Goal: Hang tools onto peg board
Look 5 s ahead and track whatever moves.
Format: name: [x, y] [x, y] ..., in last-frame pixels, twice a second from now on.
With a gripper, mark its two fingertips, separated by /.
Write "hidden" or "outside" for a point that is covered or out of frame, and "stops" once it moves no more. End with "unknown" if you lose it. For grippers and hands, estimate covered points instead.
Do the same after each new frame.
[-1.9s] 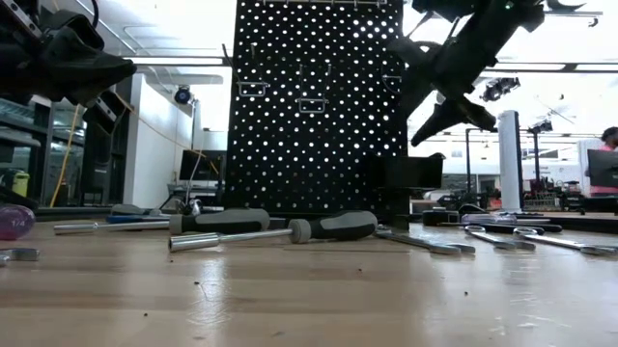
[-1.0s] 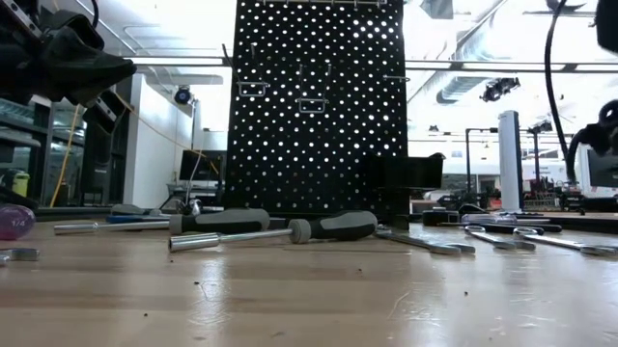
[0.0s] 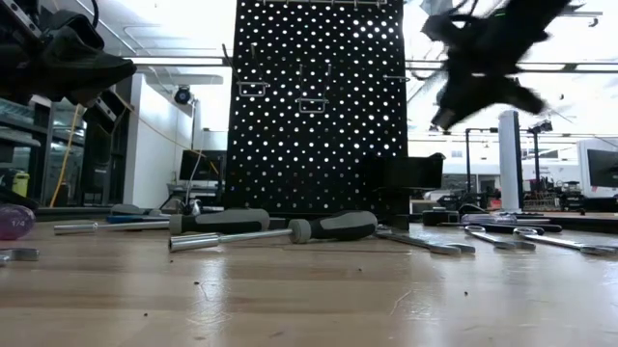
robot's right gripper: [425, 124]/[430, 127] [398, 131]/[418, 146] outside outside outside outside [547, 146]/[552, 148] [391, 132]/[404, 138] [578, 166]/[583, 166] outside outside

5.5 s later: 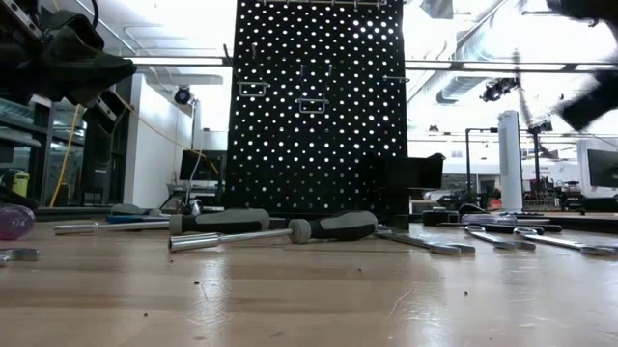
robot's left gripper: [138, 58]/[138, 58] [138, 59]/[138, 59] [138, 58]/[138, 58] [139, 59]/[139, 59] [152, 18]/[152, 18] [182, 73]/[182, 69] [249, 49]/[250, 44] [360, 42]/[360, 42] [458, 49]/[458, 49] [466, 63]/[466, 63] [460, 81]/[460, 81]
robot's right gripper: outside [409, 140]/[417, 143] [467, 154]/[482, 161] [532, 168]/[550, 173] [612, 145]/outside [549, 188]/[601, 196] [524, 200]/[548, 200] [532, 218]/[532, 218] [521, 216]/[521, 216] [524, 234]/[524, 234] [513, 218]/[513, 218]

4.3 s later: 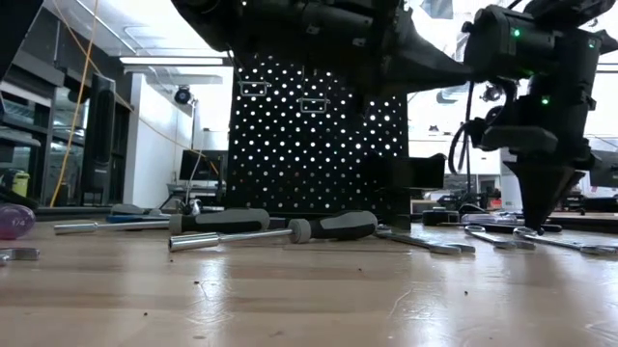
large silver combination wrench: [566, 243] [571, 240] [572, 240] [572, 240] [573, 235] [553, 230] [502, 233] [498, 230] [486, 233] [479, 234] [477, 234]
robot's left gripper: [467, 60]/[467, 60] [461, 79]/[461, 79] [459, 84]/[459, 84] [458, 85]/[458, 85] [456, 89]/[456, 89] [432, 104]/[432, 104] [410, 125]/[411, 124] [450, 177]/[478, 156] [480, 135]/[521, 109] [457, 159]/[498, 139] [432, 179]/[461, 175]
robot's right gripper: [531, 229]/[531, 229] [524, 234]/[524, 234] [513, 218]/[513, 218] [513, 227]/[513, 227] [526, 242]/[526, 242] [550, 246]/[550, 246] [507, 235]/[507, 235] [511, 237]/[511, 237] [500, 211]/[500, 211] [515, 210]/[515, 210] [534, 185]/[534, 185]

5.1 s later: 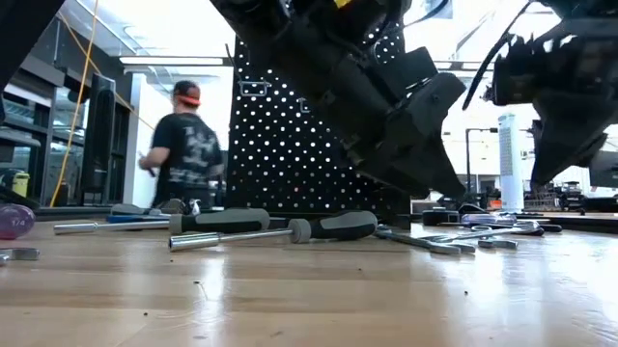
large silver combination wrench: [477, 234] [477, 234] [477, 234] [460, 186] [436, 41] [409, 46] [382, 28] [382, 28] [359, 58] [253, 24] hidden
robot's left gripper: [431, 178]/[460, 174] [410, 192]/[444, 176] [398, 174]/[429, 157] [381, 84]/[403, 61] outside outside [372, 23]/[381, 3] [374, 16]/[374, 15] [347, 43]/[347, 43] [242, 10]/[242, 10] outside
robot's right gripper: [536, 178]/[536, 180] [523, 206]/[490, 204] [532, 248]/[506, 241] [502, 197]/[502, 197] [473, 67]/[473, 67] [434, 81]/[434, 81] [415, 59]/[415, 59] [415, 59]/[415, 59] [395, 13]/[392, 20] outside/[447, 9] outside

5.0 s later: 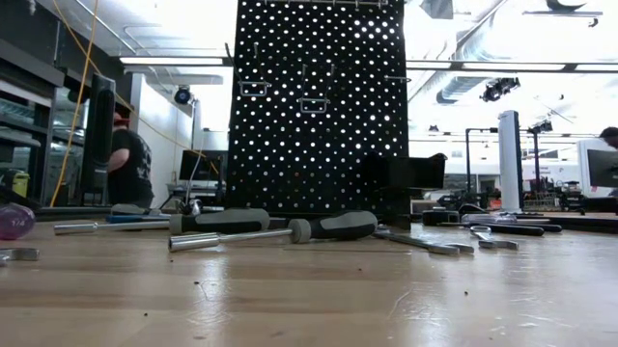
large silver combination wrench: hidden hidden [189, 0] [171, 17] [174, 27] [178, 36] [181, 51] [189, 71] [198, 84] [212, 99] [226, 115]
robot's left gripper: outside outside outside [168, 4]/[168, 4] [178, 17]/[178, 17] [180, 26]/[180, 26] [183, 46]/[183, 46] [193, 70]/[195, 66] [190, 88]/[198, 80] [178, 106]/[191, 94] [185, 96]/[198, 83]
robot's right gripper: outside outside/[437, 1] outside/[445, 9] [444, 1]/[446, 11] [444, 2]/[446, 11] [444, 2]/[446, 12] [444, 2]/[446, 11] [444, 2]/[447, 12] [450, 1]/[452, 12] [456, 9]/[459, 18] [438, 40]/[441, 42]

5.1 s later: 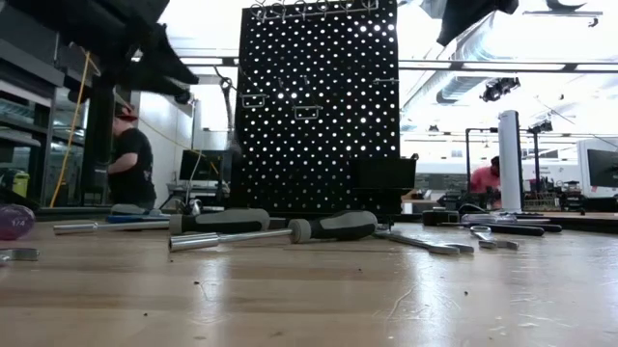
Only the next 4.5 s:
large silver combination wrench: [230, 119] [218, 120] [217, 123] [232, 127] [232, 132] [234, 129] [235, 129] [239, 129] [241, 124] [238, 121]
robot's left gripper: [191, 82]/[202, 72] [225, 82]/[225, 82] [237, 89]/[237, 89] [244, 110]/[244, 110] [242, 116]/[242, 116] [227, 110]/[227, 110] [218, 100]/[218, 100] [259, 83]/[259, 83] [257, 88]/[257, 88] [247, 80]/[247, 80]
robot's right gripper: [440, 46]/[441, 47] [444, 47]/[444, 47] [447, 44]/[447, 44] [450, 44]/[450, 44] [451, 44]/[451, 44] [454, 43]/[454, 43] [452, 44]/[452, 44] [453, 44]/[453, 44] [458, 42]/[458, 42] [505, 43]/[505, 43]

